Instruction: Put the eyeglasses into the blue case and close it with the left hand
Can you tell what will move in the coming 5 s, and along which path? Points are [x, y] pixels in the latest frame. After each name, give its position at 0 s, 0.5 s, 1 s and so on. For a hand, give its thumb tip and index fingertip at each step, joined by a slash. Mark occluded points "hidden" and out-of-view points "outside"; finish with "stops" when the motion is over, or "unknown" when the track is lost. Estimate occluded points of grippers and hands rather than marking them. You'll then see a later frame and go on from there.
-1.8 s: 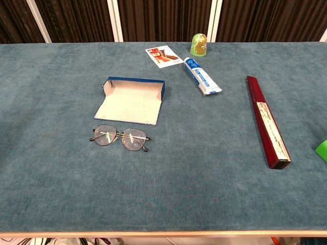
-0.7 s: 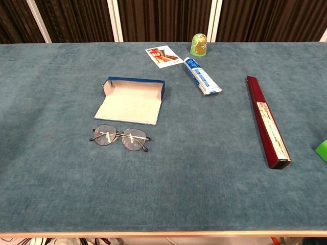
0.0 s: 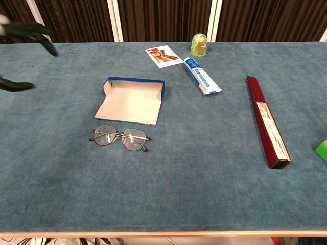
left robot hand: [33, 86]/[56, 55] [86, 117]/[100, 101] [110, 131]/[118, 120] [117, 134]/[123, 125] [120, 134]/[125, 127] [120, 133]/[124, 128] [119, 134]/[122, 129] [119, 133]/[121, 130] [120, 133]/[122, 130] [121, 133]/[122, 130] [119, 129]/[121, 127]

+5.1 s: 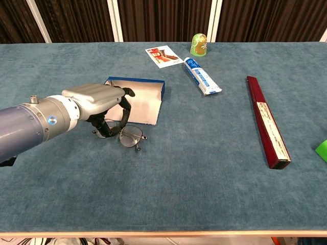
wire-rimmed eyeglasses: [119, 133] [124, 116] [125, 104] [128, 95] [131, 94] [134, 95] stops
left robot hand: [119, 129]/[121, 127] [123, 112]/[125, 110] [123, 101]/[126, 99] [125, 94]/[128, 92] [129, 93]/[131, 91] [132, 94]/[135, 91] [135, 91]/[138, 85] [135, 84]/[142, 71] [125, 94]/[136, 69] [121, 110]/[133, 83] [122, 115]/[133, 87]

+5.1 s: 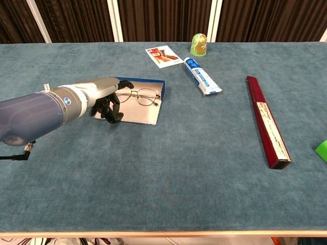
left robot hand: [122, 115]/[133, 87] [126, 117]/[135, 90] [125, 117]/[134, 91] [125, 118]/[134, 90] [124, 116]/[133, 89] [125, 113]/[134, 86] [125, 110]/[133, 84] [128, 111]/[138, 85] [115, 114]/[132, 76] [109, 121]/[130, 83] [117, 126]/[138, 88]

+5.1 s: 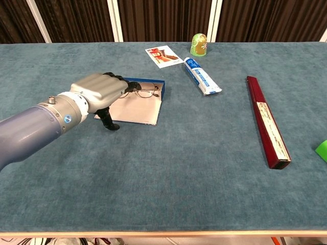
wire-rimmed eyeglasses: [133, 90] [133, 90] [134, 90] [135, 88] [137, 84] [140, 80] [140, 80] [140, 80] [138, 81] [133, 85] [121, 93]
blue glasses case: [131, 100] [131, 100] [131, 99] [132, 97] [135, 91] [140, 83] [140, 83] [140, 83] [138, 84] [133, 87] [120, 94]
left robot hand: [119, 127]/[140, 89] [123, 124]/[144, 87] [124, 123]/[145, 85] [123, 120]/[145, 82] [124, 110]/[143, 79] [125, 95]/[141, 77] [128, 98]/[136, 87] [126, 96]/[131, 90] [121, 95]/[125, 89] [110, 93]/[115, 87] [96, 96]/[101, 90]

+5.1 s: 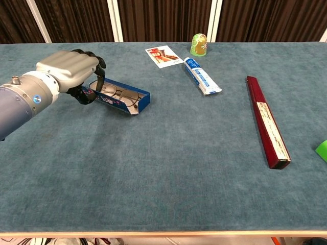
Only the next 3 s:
left robot hand: [93, 97]/[98, 91] [106, 88]/[110, 81] [110, 84]/[114, 77] [112, 82]/[116, 75] [113, 83]/[117, 76] [115, 81]/[126, 58] [95, 77]/[110, 37]

